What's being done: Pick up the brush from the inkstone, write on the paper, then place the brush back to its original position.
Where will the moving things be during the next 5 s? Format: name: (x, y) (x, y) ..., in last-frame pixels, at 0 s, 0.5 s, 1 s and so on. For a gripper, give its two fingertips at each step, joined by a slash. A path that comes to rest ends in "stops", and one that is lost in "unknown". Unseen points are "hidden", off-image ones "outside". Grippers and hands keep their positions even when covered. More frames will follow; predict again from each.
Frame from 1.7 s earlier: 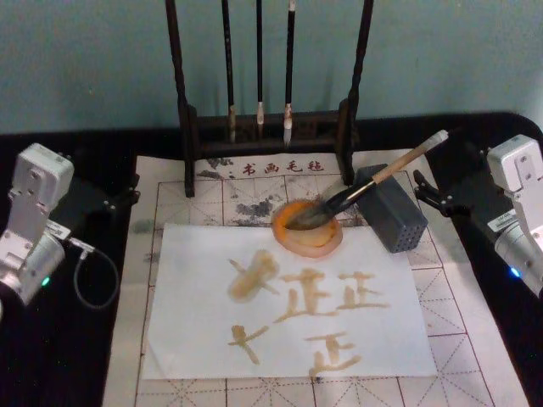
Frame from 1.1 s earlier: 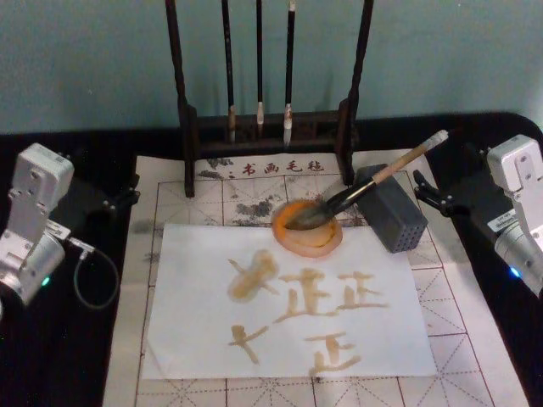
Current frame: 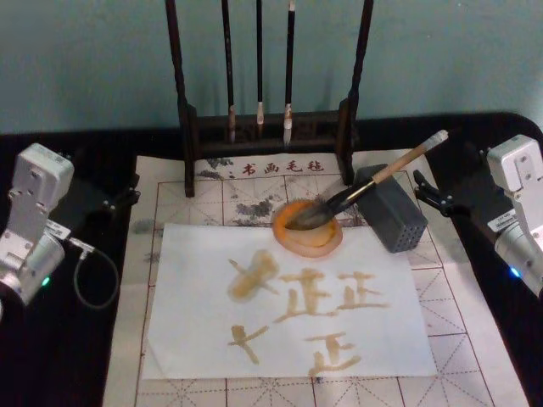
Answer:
robot's right gripper: (418, 173)/(467, 145) (418, 173)/(467, 145) (421, 171)/(470, 144) (417, 173)/(463, 161) (416, 156)/(451, 169) (406, 143)/(435, 167) (402, 137)/(429, 165) (400, 132)/(426, 161) (400, 132)/(426, 161) (404, 136)/(421, 156) (411, 144)/(417, 150)

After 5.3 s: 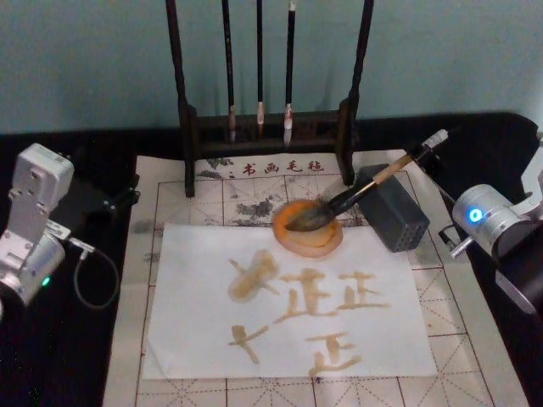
large wooden-handled calligraphy brush: (365, 187) (368, 177) (367, 160) (367, 135) (368, 137) (371, 154) (363, 174) (345, 201) (327, 229) (314, 247) (306, 252)
robot's right gripper: (411, 144)/(416, 150) (412, 129)/(417, 135) (409, 109)/(415, 115) (401, 72)/(407, 76) (387, 68)/(394, 66) (386, 85)/(394, 82) (373, 102)/(379, 96) (343, 130)/(349, 123) (325, 169)/(330, 160) (310, 189)/(315, 180) (300, 195)/(305, 185)

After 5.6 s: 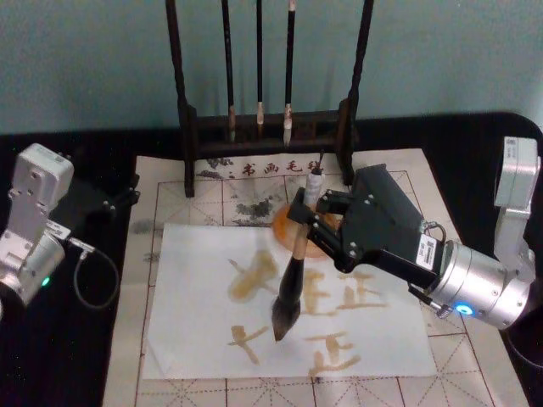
large wooden-handled calligraphy brush: (298, 258) (293, 266) (291, 272) (294, 270) (299, 267) (306, 260) (312, 249) (326, 209) (344, 159) (357, 128) (361, 134)
robot's right gripper: (295, 204)/(300, 194) (289, 214)/(294, 203) (285, 220)/(290, 209) (286, 221)/(291, 211) (293, 215)/(299, 205) (302, 207)/(307, 198) (309, 201)/(314, 191) (327, 154)/(333, 146) (360, 82)/(366, 79) (383, 53)/(390, 55) (389, 72)/(397, 76)

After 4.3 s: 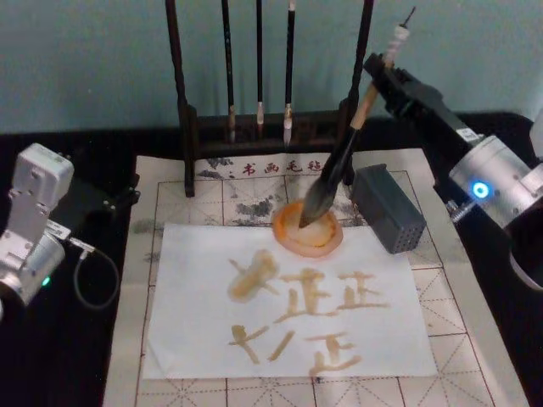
large wooden-handled calligraphy brush: (354, 133) (361, 127) (361, 143) (361, 151) (361, 158) (361, 165) (361, 170) (360, 174) (359, 178) (360, 182) (361, 185)
robot's right gripper: (374, 59)/(381, 59) (389, 60)/(396, 64) (391, 83)/(398, 88) (396, 96)/(403, 101) (398, 105)/(405, 110) (398, 114)/(405, 120) (398, 119)/(405, 125) (397, 124)/(404, 130) (397, 129)/(404, 135) (400, 135)/(407, 141) (403, 140)/(410, 146)

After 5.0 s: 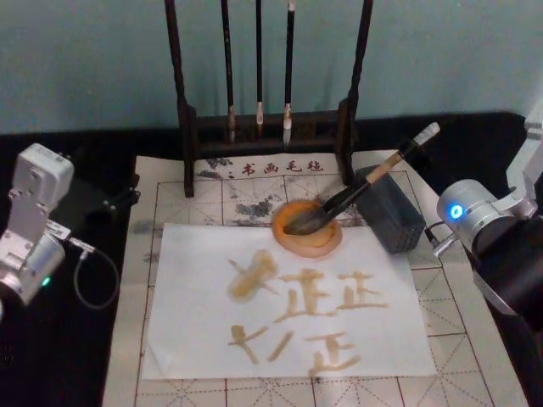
robot's right gripper: (403, 140)/(410, 146) (405, 144)/(412, 151) (406, 145)/(413, 152) (403, 142)/(415, 154) (395, 135)/(421, 160) (393, 132)/(425, 162) (403, 154)/(434, 181) (406, 171)/(443, 185) (392, 189)/(435, 181) (382, 215)/(426, 194) (382, 215)/(426, 195)

